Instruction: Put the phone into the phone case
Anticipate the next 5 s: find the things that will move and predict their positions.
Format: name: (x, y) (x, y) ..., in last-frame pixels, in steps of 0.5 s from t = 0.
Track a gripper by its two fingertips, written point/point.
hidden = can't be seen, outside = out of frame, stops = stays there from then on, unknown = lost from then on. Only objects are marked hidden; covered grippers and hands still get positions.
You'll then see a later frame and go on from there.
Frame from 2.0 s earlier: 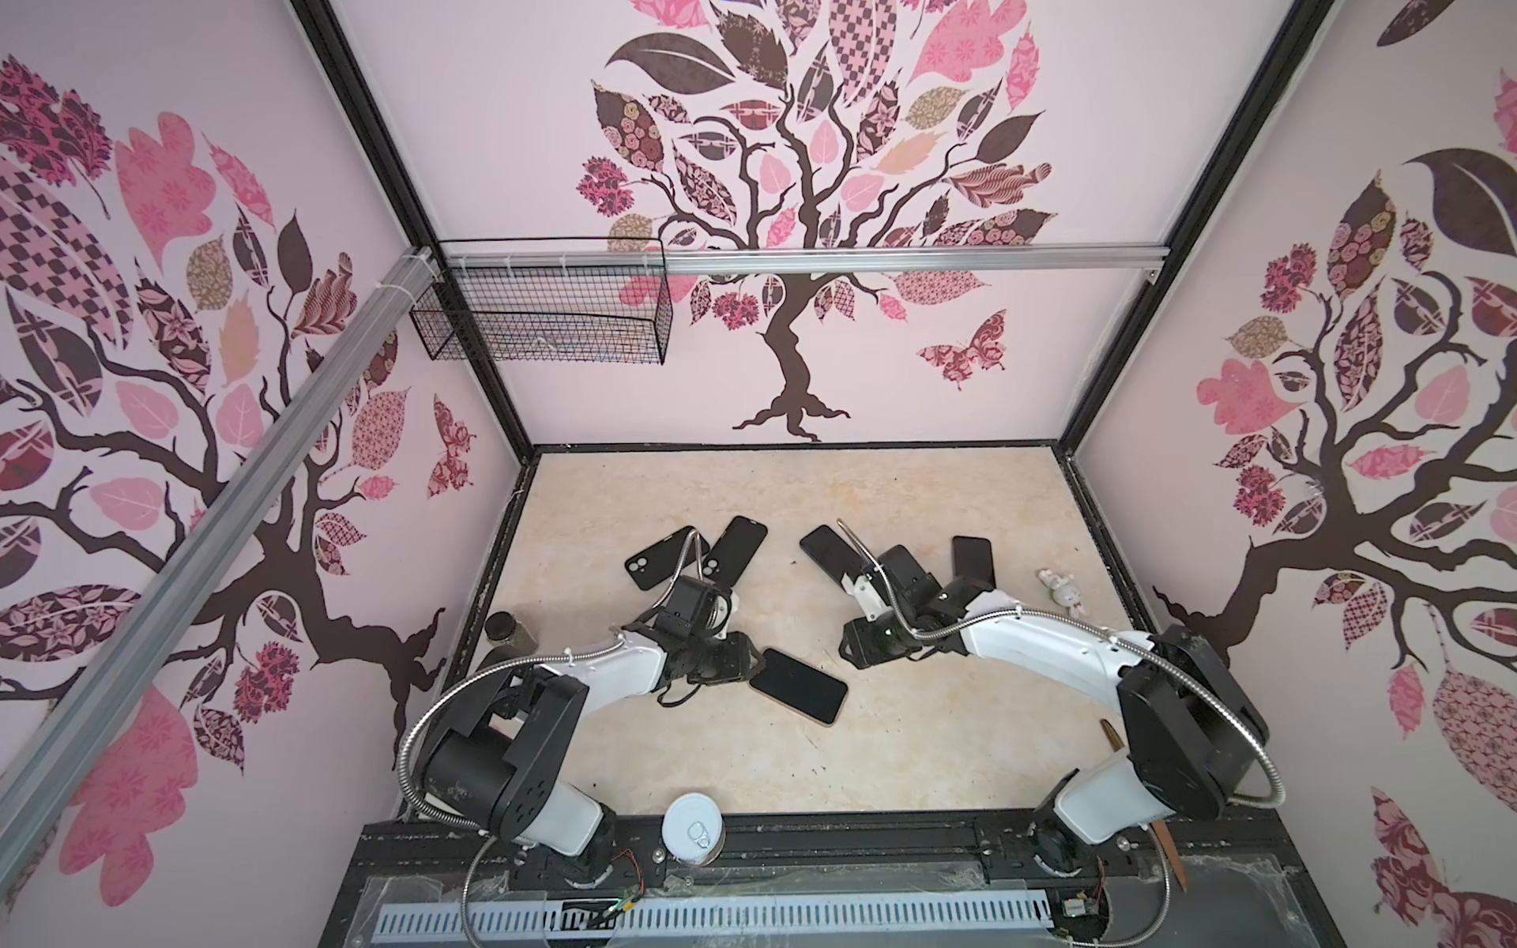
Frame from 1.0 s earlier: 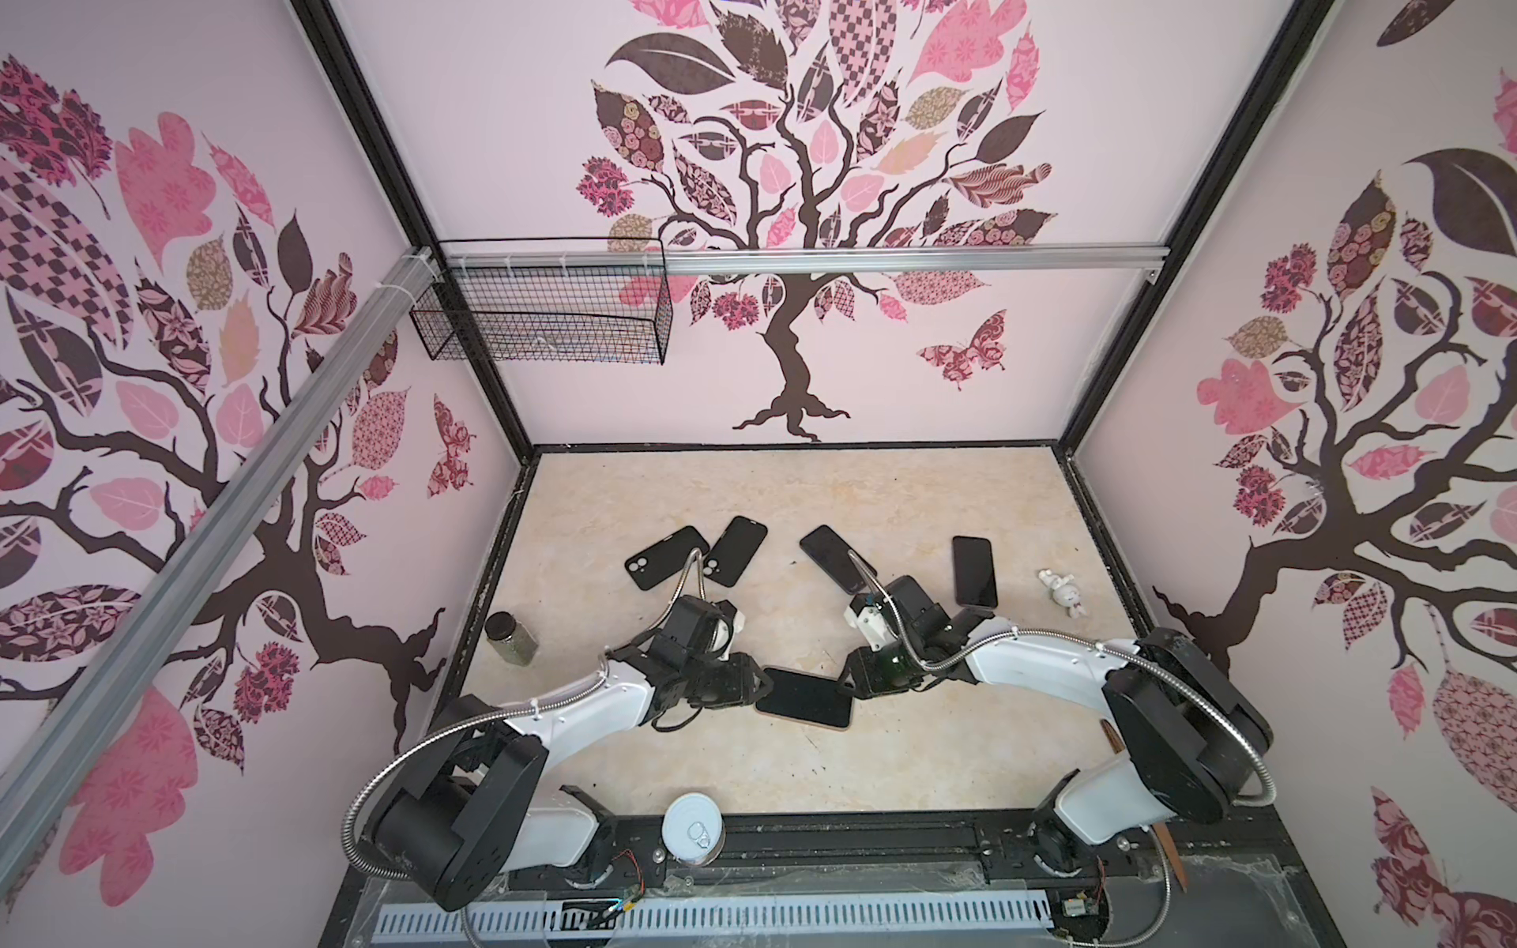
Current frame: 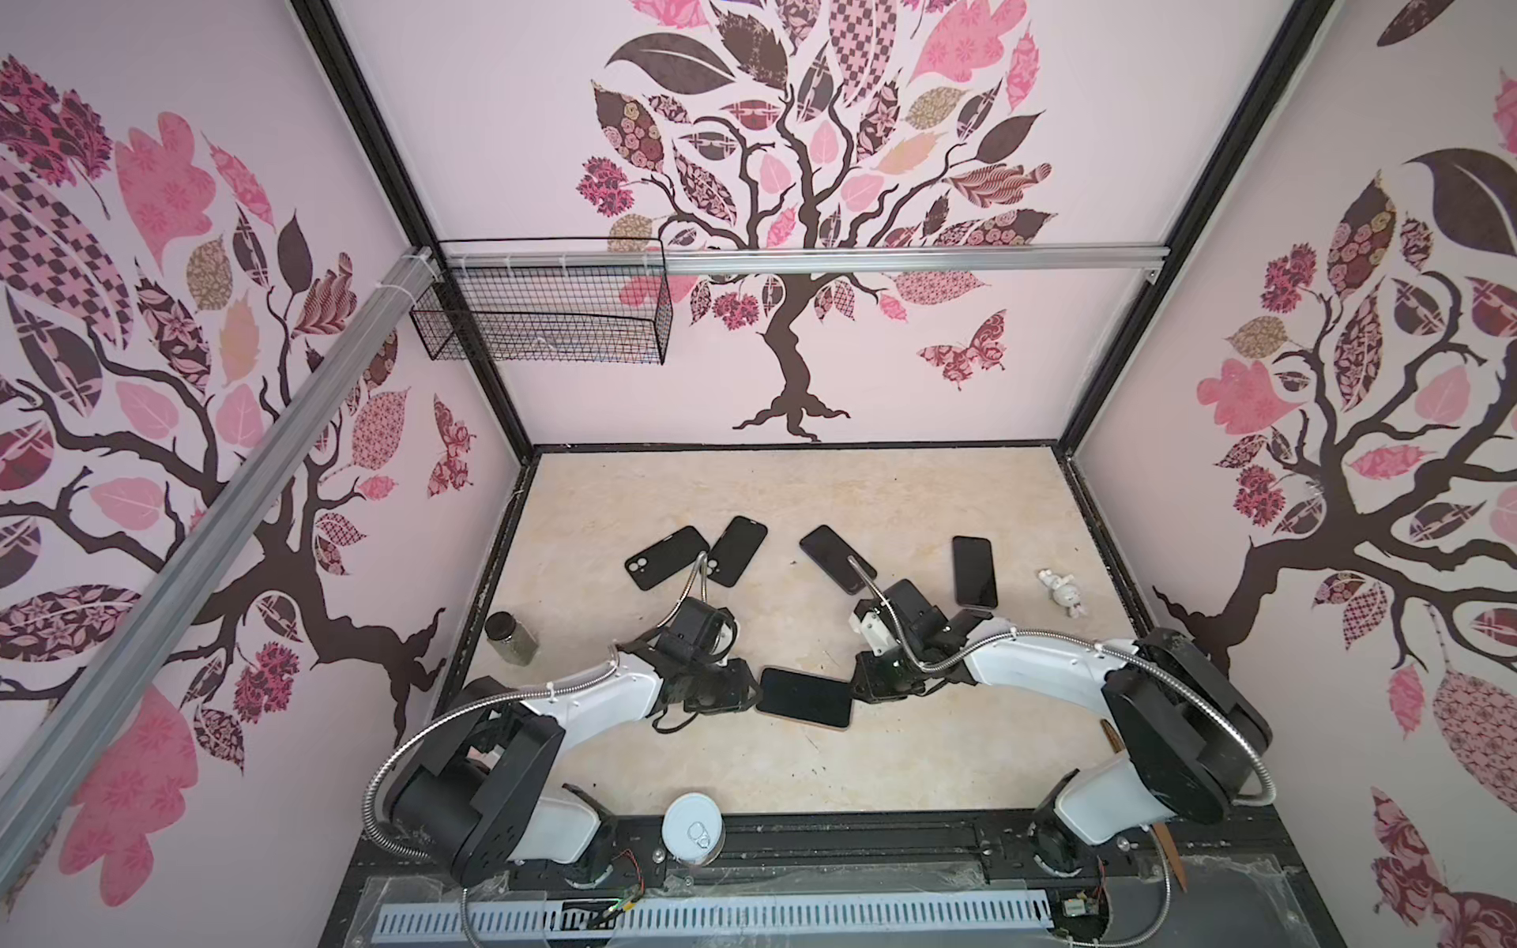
left gripper: (758, 687)/(756, 697) (761, 687)/(758, 697) (758, 685)/(756, 694) (758, 685)/(756, 694) (758, 685)/(756, 694) (758, 683)/(756, 693) (755, 681)/(752, 690) (746, 677)/(743, 687) (721, 663)/(720, 674) (693, 661)/(696, 676) (679, 663)/(683, 680)
right gripper: (851, 685)/(856, 694) (841, 683)/(849, 692) (837, 683)/(844, 692) (837, 683)/(844, 692) (833, 684)/(842, 694) (830, 687)/(840, 696) (826, 687)/(835, 697) (820, 687)/(833, 698) (807, 691)/(827, 712) (800, 688)/(814, 731) (794, 681)/(800, 733)

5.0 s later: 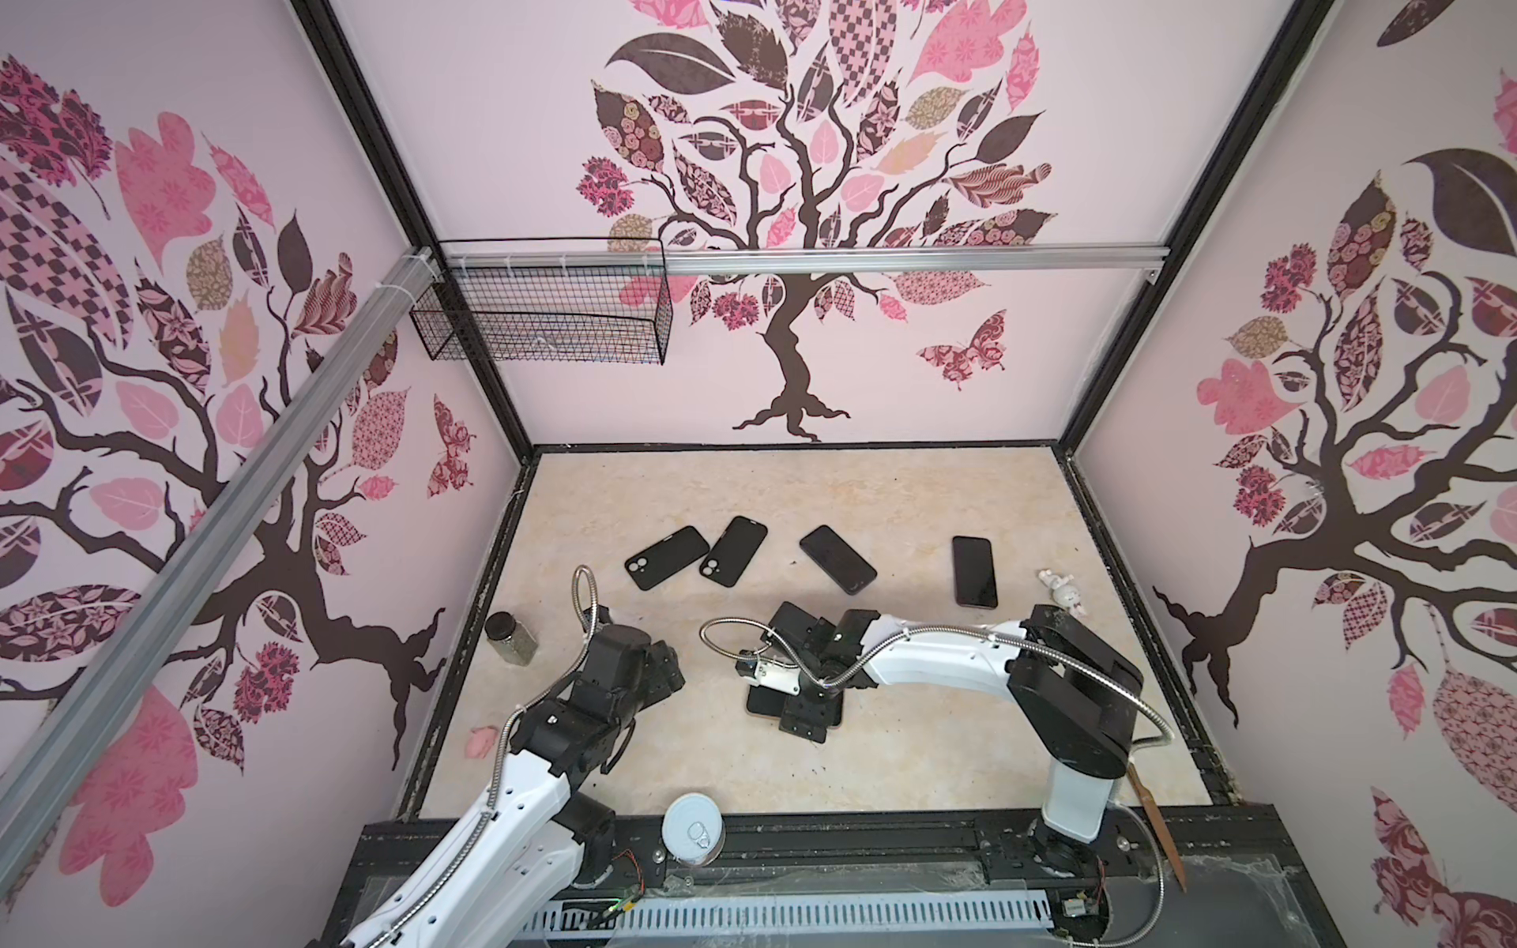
black phone in case: (794, 697) (794, 697) (794, 695) (839, 655) (870, 589) (896, 524) stops
left gripper: (678, 664)/(683, 680) (675, 666)/(680, 683) (673, 668)/(678, 685) (677, 668)/(682, 685) (686, 664)/(688, 686) (694, 659)/(694, 687) (691, 661)/(692, 690) (687, 664)/(690, 692) (685, 659)/(690, 688) (701, 618)/(706, 646) (719, 578)/(723, 603)
right gripper: (794, 680)/(799, 732) (797, 679)/(795, 725) (802, 676)/(792, 719) (855, 643)/(831, 675) (888, 582)/(856, 600) (915, 522)/(877, 526) (916, 524)/(877, 529) (917, 526)/(877, 531) (911, 528)/(873, 533) (900, 548)/(884, 568) (888, 574)/(889, 602)

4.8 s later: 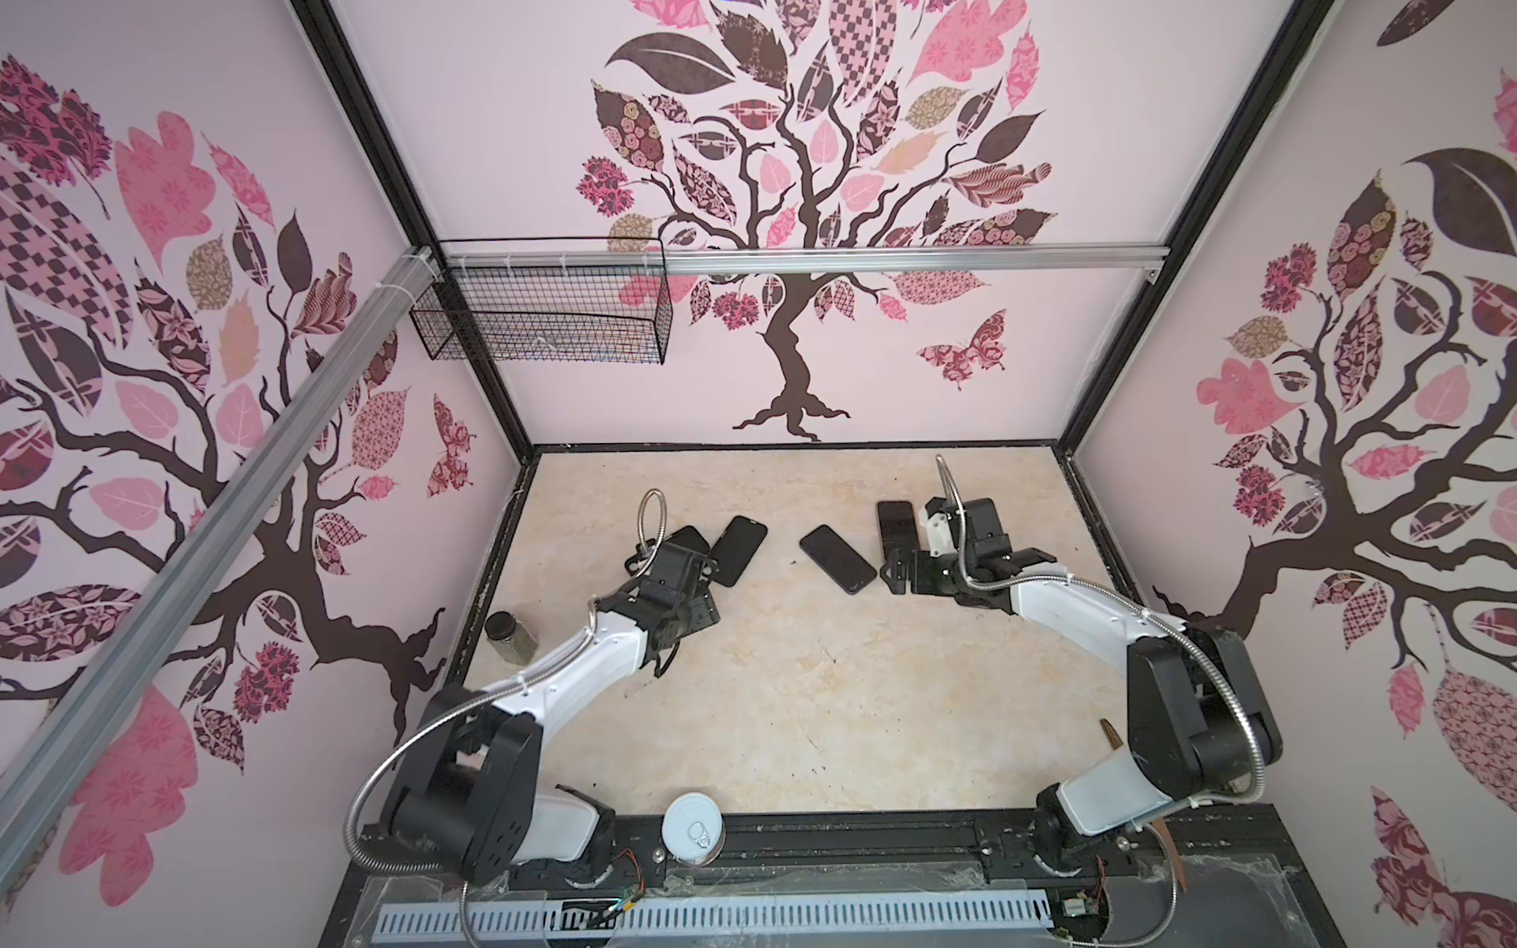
black phone case: (735, 550) (735, 550) (735, 550) (736, 560) (740, 581) (766, 626) (768, 678) stops
left gripper: (711, 592)/(716, 621) (728, 562)/(730, 583) (711, 562)/(735, 574) (715, 563)/(735, 580) (718, 574)/(730, 600) (744, 607)/(744, 645) (740, 654)/(740, 692) (746, 652)/(746, 690) (752, 650)/(752, 688) (742, 646)/(742, 685) (708, 637)/(708, 679)
right gripper: (894, 559)/(891, 590) (882, 590)/(887, 616) (884, 592)/(891, 621) (886, 592)/(895, 621) (891, 590)/(898, 621) (917, 581)/(917, 616) (924, 581)/(924, 621) (924, 574)/(925, 614) (924, 568)/(926, 606) (930, 559)/(933, 596) (945, 545)/(948, 581)

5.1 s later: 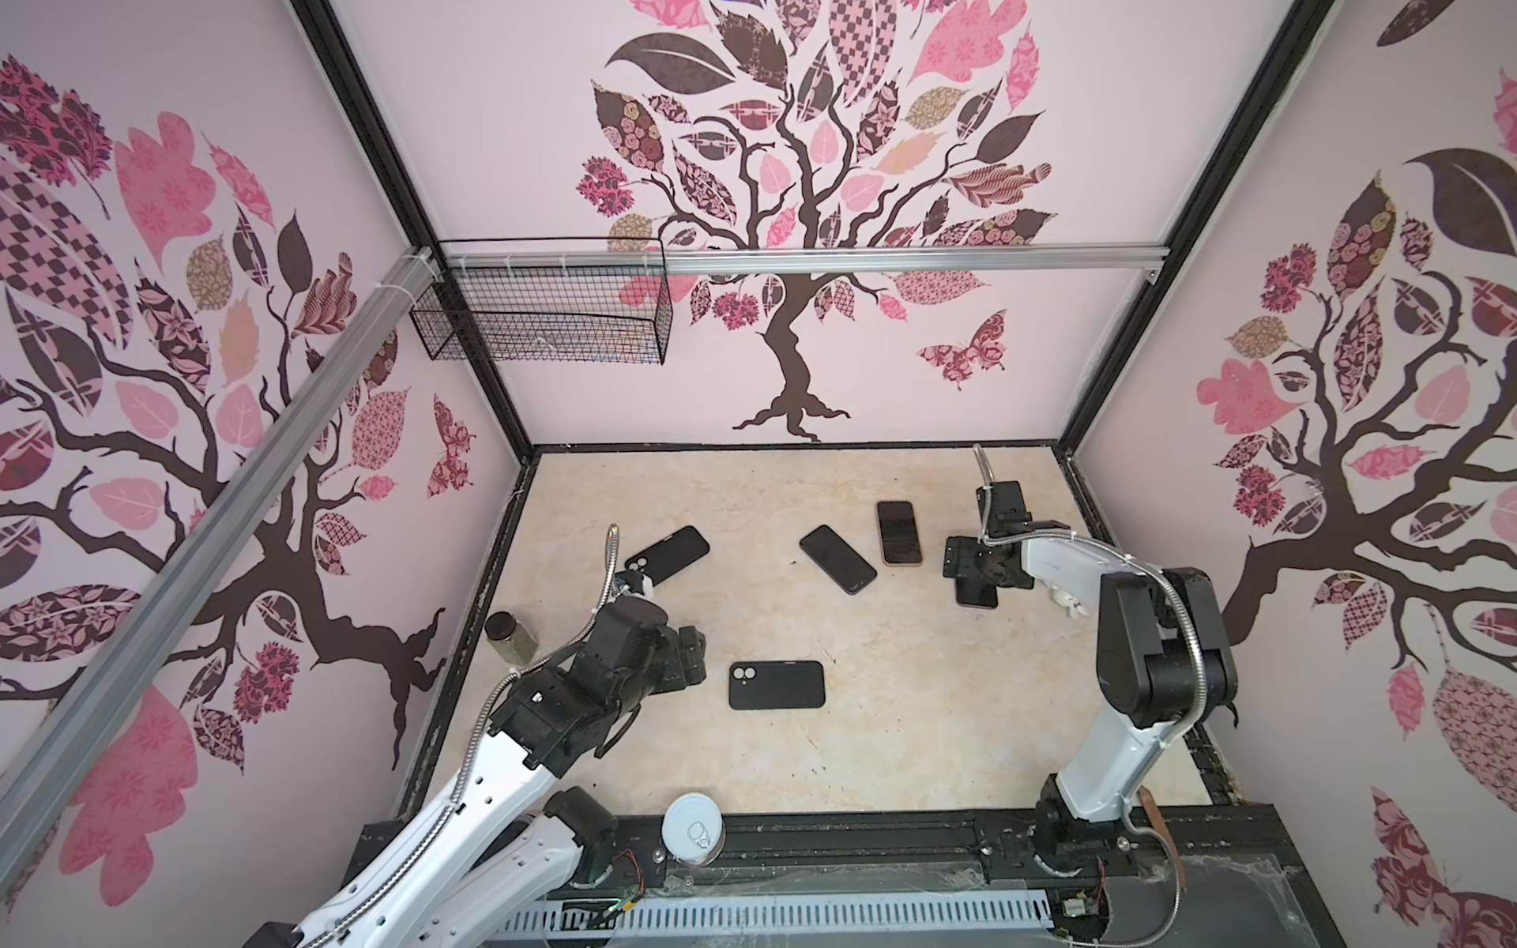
black smartphone: (974, 571) (974, 571) (973, 571) (959, 572) (917, 574) (844, 623) (826, 634) (815, 635) (811, 633) (806, 635) (800, 627)
left gripper: (702, 635)/(702, 678) (703, 639)/(703, 682) (705, 642)/(705, 685) (712, 643)/(712, 685) (730, 649)/(730, 683) (766, 640)/(758, 666) (776, 621)/(769, 635) (789, 609)/(780, 623) (785, 611)/(777, 626) stops
right gripper: (948, 543)/(951, 578) (951, 552)/(974, 574) (952, 559)/(992, 571) (939, 561)/(979, 572) (896, 566)/(934, 578) (853, 621)/(839, 649) (835, 638)/(827, 661) (825, 649)/(818, 668) (820, 652)/(813, 668) (818, 652)/(811, 668) (823, 642)/(834, 673)

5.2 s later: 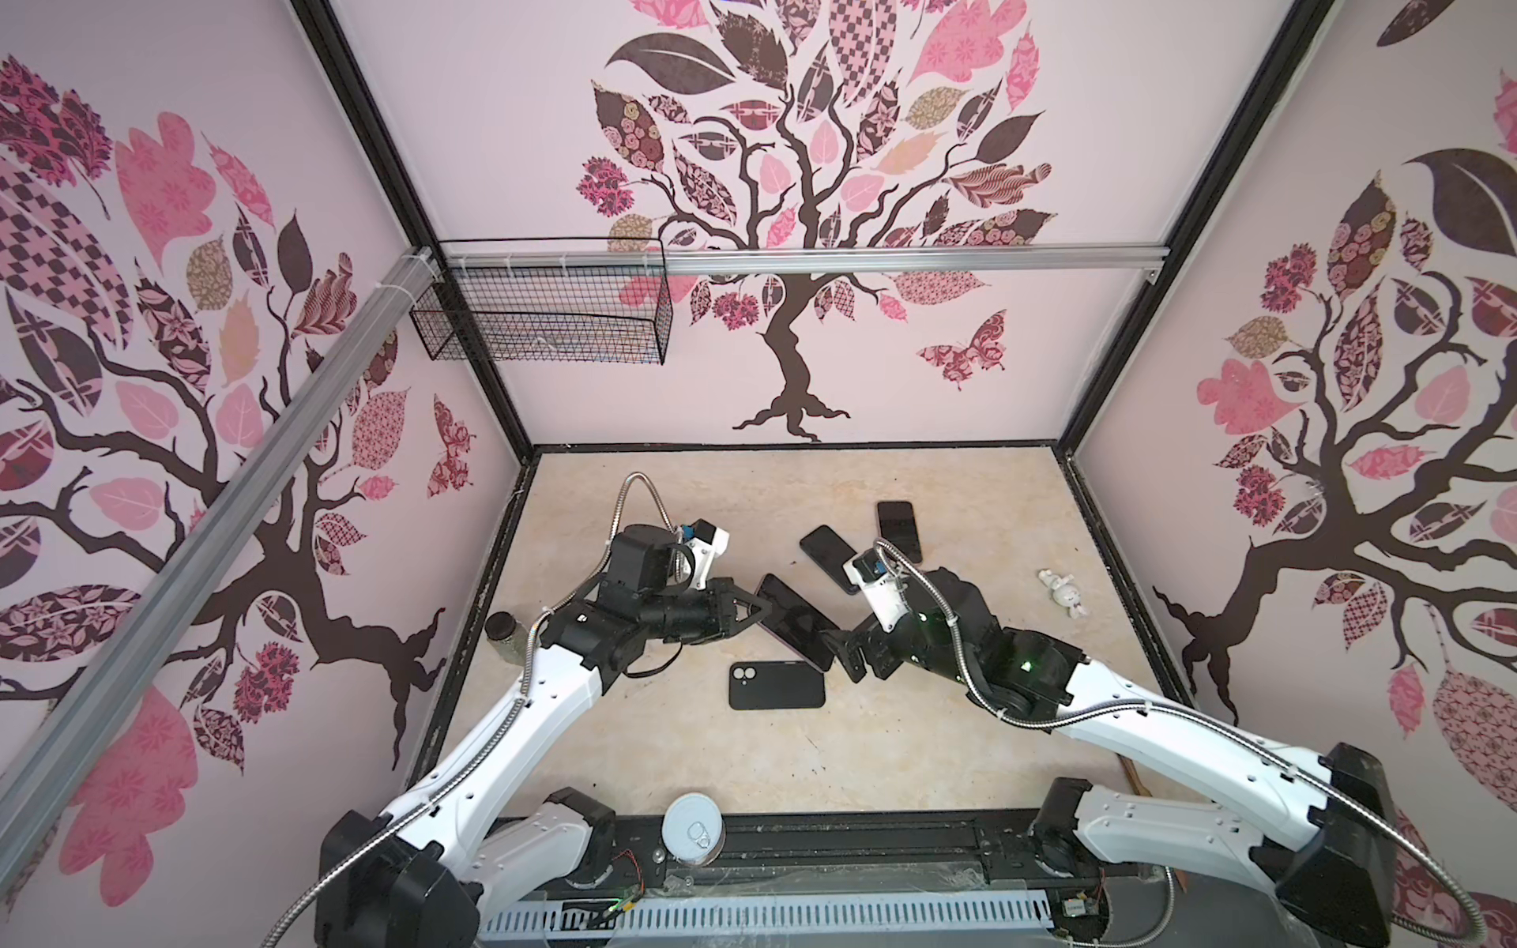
black smartphone: (796, 621) (749, 597) (749, 587) (769, 584) (782, 580) (785, 577) (786, 581) (788, 587) (804, 604) (814, 641) (810, 668)
left gripper: (768, 604)/(763, 614) (726, 592)/(720, 604) (724, 584)/(717, 596) (737, 582)/(730, 593) (744, 580)/(737, 591) (744, 578)/(737, 590) (744, 581)/(737, 593) (742, 587)/(735, 599) (721, 606)/(715, 625) (708, 629)/(703, 654) (720, 646)/(715, 665)
right gripper: (827, 635)/(849, 675) (851, 623)/(874, 664) (831, 627)/(847, 650) (822, 615)/(832, 629) (822, 601)/(828, 612) (824, 592)/(829, 602) (823, 590)/(828, 599) (824, 595)/(829, 605) (841, 610)/(846, 621) (848, 640)/(853, 652) (841, 658)/(846, 670)

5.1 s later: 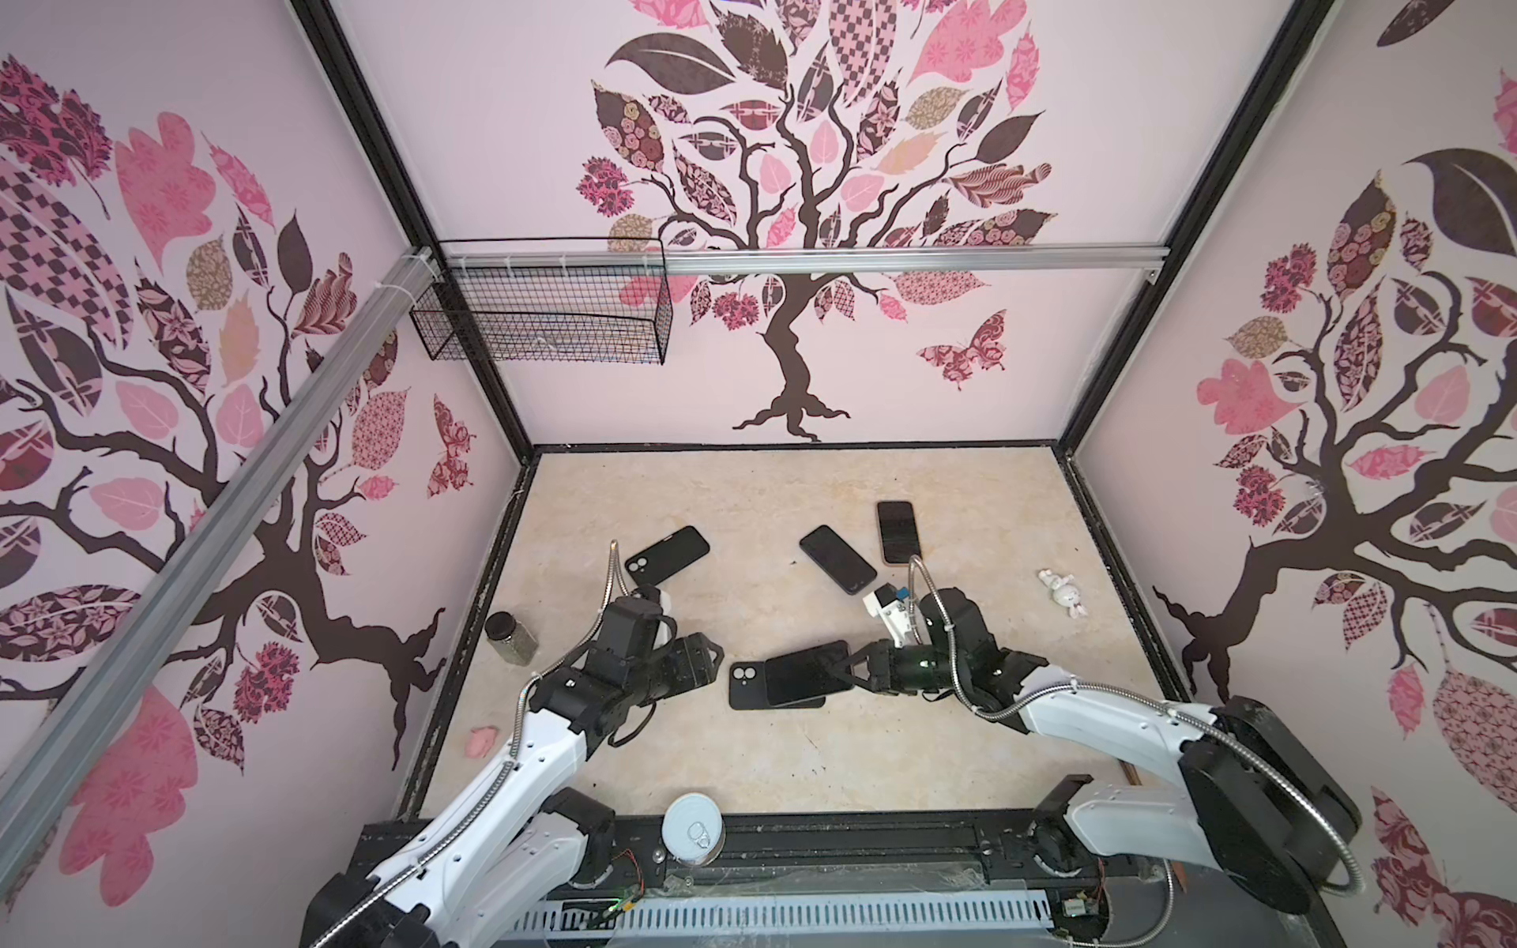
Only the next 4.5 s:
black smartphone: (808, 673) (794, 673) stops
left gripper: (723, 649)/(718, 666) (730, 664)/(725, 675) (732, 668)/(728, 678) (735, 673)/(730, 683) stops

